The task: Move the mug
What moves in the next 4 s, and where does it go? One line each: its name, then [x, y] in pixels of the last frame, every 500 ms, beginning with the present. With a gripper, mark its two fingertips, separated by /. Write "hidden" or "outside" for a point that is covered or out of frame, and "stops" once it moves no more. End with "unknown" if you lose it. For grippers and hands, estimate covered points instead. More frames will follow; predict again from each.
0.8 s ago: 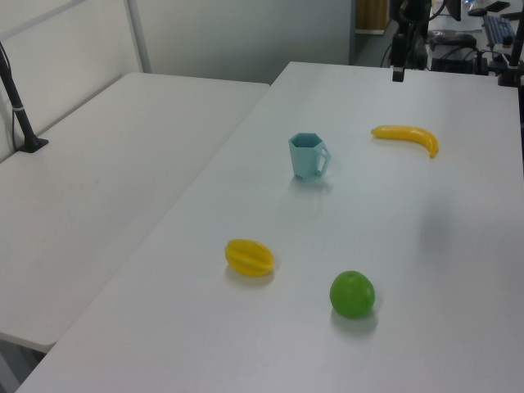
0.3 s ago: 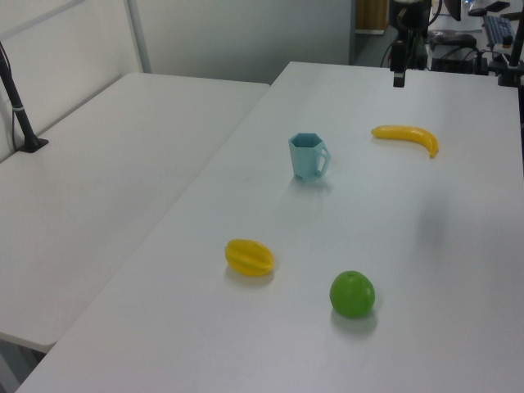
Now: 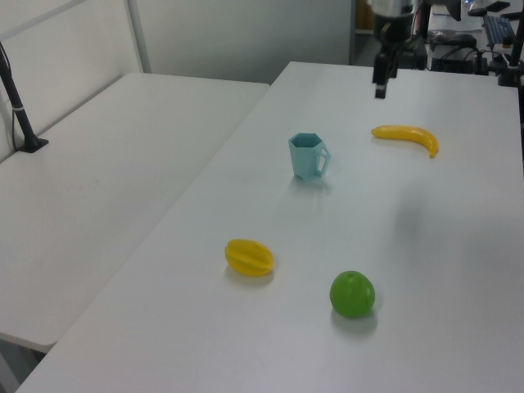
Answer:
light blue hexagonal mug: [308, 156] [308, 156] [308, 156] [308, 156] [307, 149] [342, 163] [370, 174] [379, 177] [379, 177]
gripper: [390, 80]/[379, 98] [359, 123]/[343, 140] [339, 150]/[325, 164] [330, 163]/[324, 169] [327, 158]/[323, 163] [373, 156]/[369, 162] [393, 175]/[391, 181] [409, 157]/[399, 180] [381, 93]/[366, 114]

